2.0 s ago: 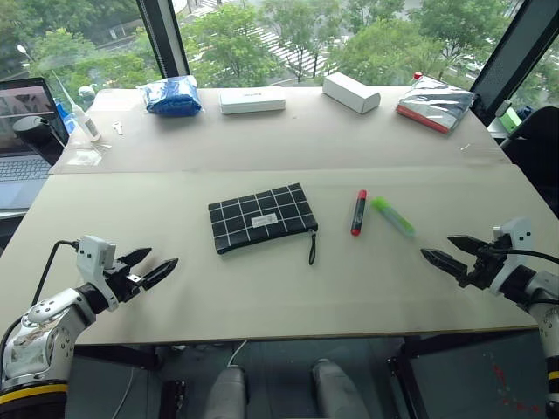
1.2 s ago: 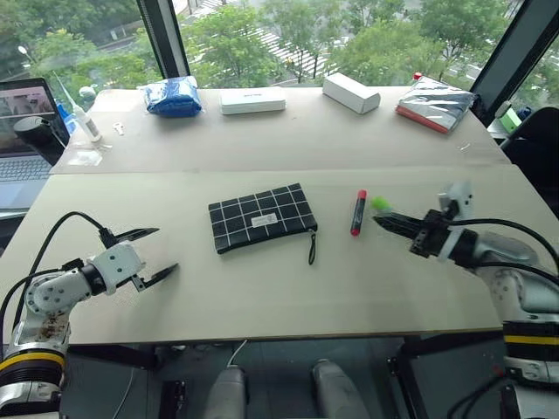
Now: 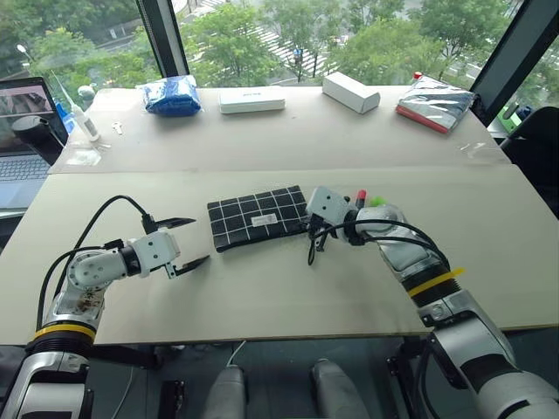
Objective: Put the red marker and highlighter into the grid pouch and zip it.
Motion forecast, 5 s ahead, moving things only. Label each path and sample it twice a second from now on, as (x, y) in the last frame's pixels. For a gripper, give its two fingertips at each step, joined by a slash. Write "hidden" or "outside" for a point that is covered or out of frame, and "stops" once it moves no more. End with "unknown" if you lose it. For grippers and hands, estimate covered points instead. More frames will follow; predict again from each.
black grid pouch: (262, 218) (262, 218) (263, 218) (263, 217) (264, 216) (266, 213) (246, 204) (249, 196) (251, 197) (250, 194) (251, 192)
left gripper: (197, 220)/(210, 255) (202, 215)/(212, 251) (215, 217)/(222, 247) (228, 222)/(232, 244) (241, 228)/(242, 242) (242, 229)/(242, 234) (224, 225)/(226, 230) (235, 219)/(238, 223) (238, 220)/(241, 224) (238, 217)/(241, 221) (239, 214)/(241, 219)
right gripper: (301, 224)/(305, 220) (300, 224)/(303, 220) (299, 225)/(303, 220) (298, 225)/(303, 221) (298, 226)/(302, 221) (298, 225)/(302, 220) (314, 151)/(328, 138) (290, 202)/(308, 189) (296, 195)/(312, 184) (298, 190)/(305, 185) (279, 196)/(282, 194)

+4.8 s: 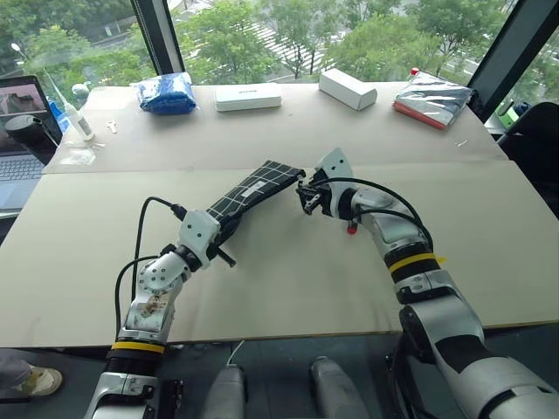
black grid pouch: (250, 193) (252, 191) (256, 193) (262, 193) (269, 192) (268, 192) (266, 191) (265, 191) (270, 195) (277, 202) (281, 207)
green highlighter: hidden (390, 215) hidden hidden (393, 216) (394, 216) (395, 217) (387, 193) (353, 192) (334, 206) (327, 209)
left gripper: (238, 216)/(241, 220) (239, 212)/(242, 216) (241, 213)/(244, 217) (246, 212)/(248, 216) (251, 211)/(253, 215) (250, 210)/(253, 214) (248, 209)/(251, 214) (248, 209)/(250, 214) (253, 214)/(256, 218) (260, 220)/(263, 225) (263, 224)/(266, 229)
right gripper: (296, 189)/(300, 187) (253, 207)/(257, 204) (266, 210)/(275, 199) (323, 212)/(335, 203) (380, 213)/(395, 206) (388, 216)/(404, 209) (385, 221)/(401, 214) (379, 199)/(393, 190) (348, 199)/(357, 186) (330, 213)/(336, 198) (323, 215)/(329, 197)

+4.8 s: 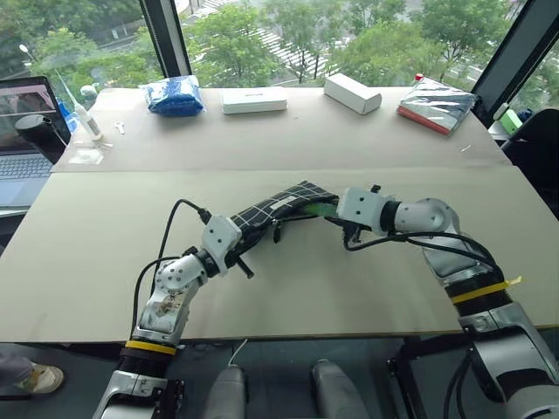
red and black marker: hidden hidden hidden (360, 213) (361, 213) (361, 213) (367, 183) (358, 175) (330, 206) hidden hidden
right gripper: (324, 217)/(330, 202) (322, 212)/(328, 189) (321, 207)/(326, 176) (332, 200)/(348, 178) (341, 210)/(365, 202) (342, 217)/(365, 210) (356, 190)/(372, 182) (357, 182)/(364, 173) (333, 210)/(336, 200) (310, 212)/(313, 203) (301, 204)/(307, 189)

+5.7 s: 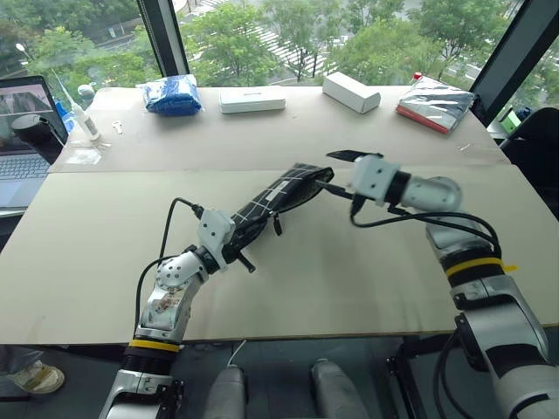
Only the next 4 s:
black grid pouch: (278, 197) (284, 207) (286, 208) (287, 208) (290, 209) (302, 213) (315, 228) (323, 241) (323, 241)
left gripper: (263, 219)/(266, 223) (265, 220)/(267, 224) (266, 220)/(269, 224) (267, 221)/(270, 226) (270, 223)/(272, 227) (280, 225)/(283, 230) (288, 227)/(295, 244) (267, 228)/(280, 250) (198, 230)/(218, 239)
right gripper: (315, 181)/(326, 155) (306, 240)/(316, 221) (275, 234)/(283, 224) (284, 225)/(288, 221) (336, 217)/(339, 214) (369, 239)/(377, 231) (389, 252)/(399, 241) (404, 251)/(415, 240) (411, 245)/(423, 236)

